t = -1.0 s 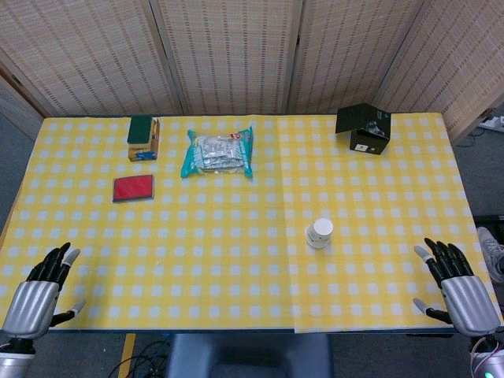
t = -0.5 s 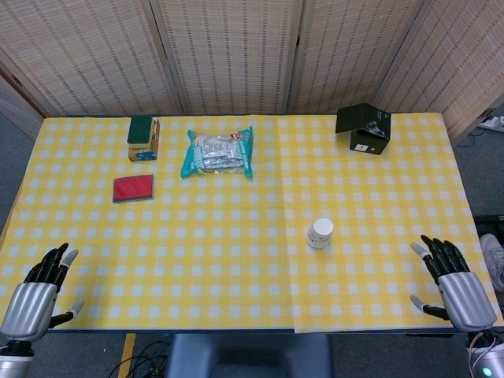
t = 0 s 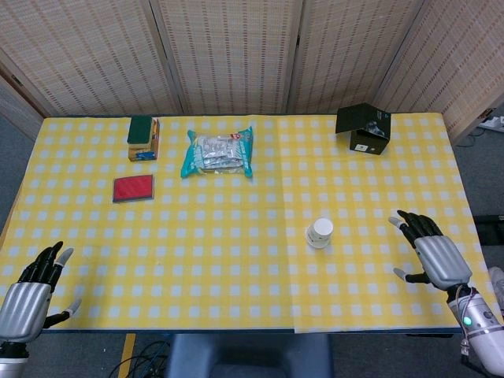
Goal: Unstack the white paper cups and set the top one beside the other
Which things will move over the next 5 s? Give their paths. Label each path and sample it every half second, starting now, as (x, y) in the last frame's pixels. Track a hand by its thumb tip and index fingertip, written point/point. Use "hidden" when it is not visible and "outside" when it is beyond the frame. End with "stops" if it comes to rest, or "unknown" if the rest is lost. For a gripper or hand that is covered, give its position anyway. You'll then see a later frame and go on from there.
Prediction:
white paper cup: (319, 233) (319, 233) (319, 233) (319, 233) (319, 233) (319, 232) (318, 229) (312, 223) (298, 220) (284, 225) (278, 230)
left hand: (80, 299)/(72, 249) (76, 300)/(67, 249) (73, 300)/(63, 248) (72, 299)/(61, 248) (71, 300)/(60, 249) (71, 300)/(59, 249) (72, 300)/(61, 249) (76, 301)/(66, 250) (77, 301)/(66, 250) (74, 302)/(63, 251) (71, 303)/(59, 252)
right hand: (395, 269)/(389, 218) (363, 251)/(354, 204) (340, 244)/(331, 203) (328, 242)/(318, 208) (324, 240)/(316, 209) (323, 238)/(315, 212) (322, 236)/(315, 213) (319, 232)/(311, 207) (307, 230)/(297, 203) (290, 233)/(281, 209) (282, 237)/(274, 215)

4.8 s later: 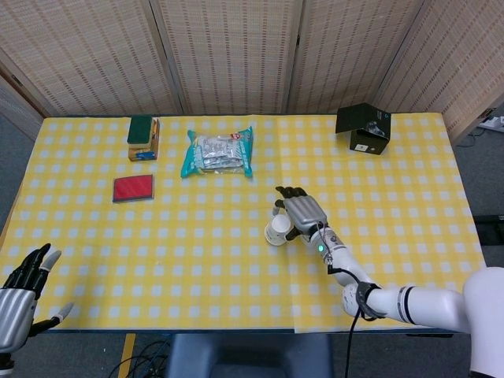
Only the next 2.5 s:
left hand: (72, 303)/(60, 251) (71, 303)/(58, 252) (73, 304)/(61, 252) (77, 302)/(68, 250) (77, 292)/(68, 243) (79, 294)/(71, 244)
right hand: (282, 236)/(274, 214) (281, 238)/(273, 217) (283, 238)/(269, 192) (302, 242)/(287, 190) (372, 272)/(365, 217) (421, 291)/(426, 239)

